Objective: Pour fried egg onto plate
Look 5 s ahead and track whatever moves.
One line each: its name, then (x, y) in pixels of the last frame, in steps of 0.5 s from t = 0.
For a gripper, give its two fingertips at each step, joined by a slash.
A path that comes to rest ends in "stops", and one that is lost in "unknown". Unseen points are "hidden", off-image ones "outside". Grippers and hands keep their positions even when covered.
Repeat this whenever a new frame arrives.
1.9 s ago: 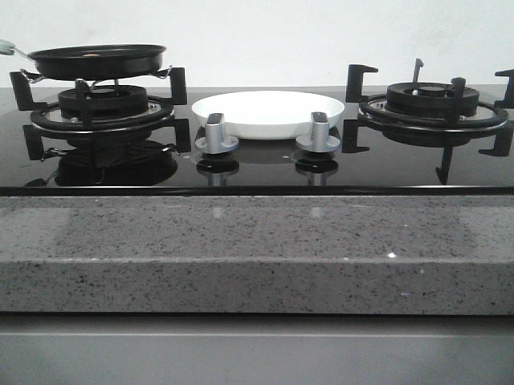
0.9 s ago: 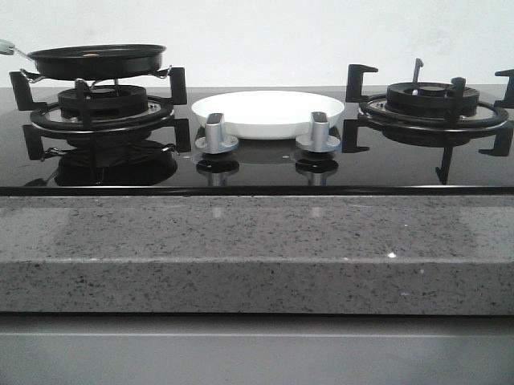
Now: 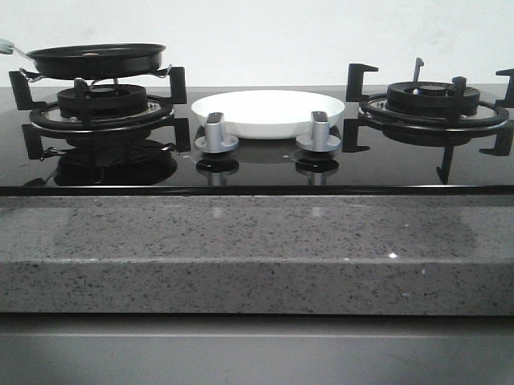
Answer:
white plate: (268, 114) (268, 114) (268, 114) (268, 114) (268, 114) (268, 114) (268, 114) (267, 113) (270, 109) (275, 104) (280, 98)
robot's right gripper: outside outside outside outside (374, 3)/(396, 3) (335, 75)/(354, 76) (328, 102)/(346, 102) (328, 99)/(330, 99) (331, 57)/(332, 58) (337, 9)/(339, 9) (363, 71)/(365, 71)

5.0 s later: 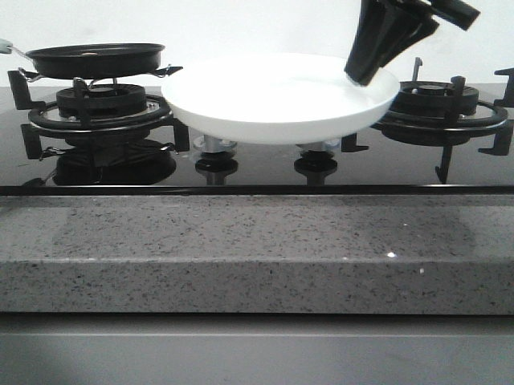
black frying pan: (95, 61) (95, 61) (95, 61) (95, 61) (95, 61) (95, 61) (95, 58) (94, 44) (93, 30) (150, 5) (237, 2)
fried egg: (92, 58) (92, 58) (92, 58) (92, 58) (92, 58) (92, 58) (92, 55) (92, 43) (93, 31) (150, 5) (232, 6)

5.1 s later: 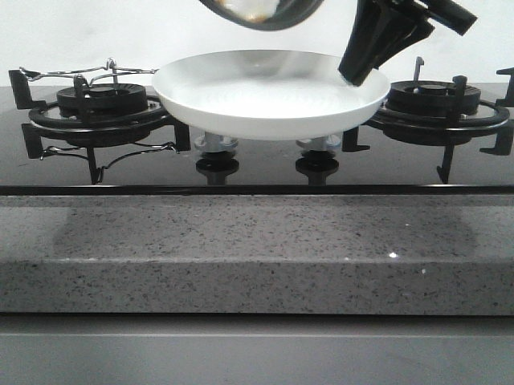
black frying pan: (255, 2) (234, 7) (214, 9) (183, 2) (90, 10) (77, 37) (85, 59) (89, 60) stops
fried egg: (250, 6) (254, 36) (260, 66) (272, 86) (272, 87) (272, 87) (272, 87) (272, 87) (272, 87) (272, 87) (271, 83)

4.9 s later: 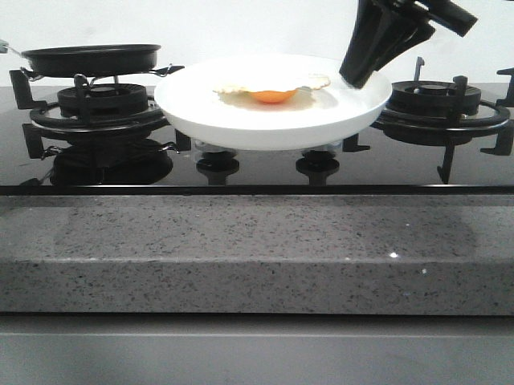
white plate: (274, 102) (265, 75) (256, 48) (258, 82) (266, 115) stops
fried egg: (272, 87) (265, 63) (258, 38) (259, 74) (266, 108) stops
robot's right gripper: (358, 73)/(360, 73) (358, 73)/(360, 73) (344, 43)/(347, 44) (324, 75)/(326, 76) (338, 105)/(341, 106) (353, 77)/(370, 81) (399, 32)/(399, 32) outside outside outside outside

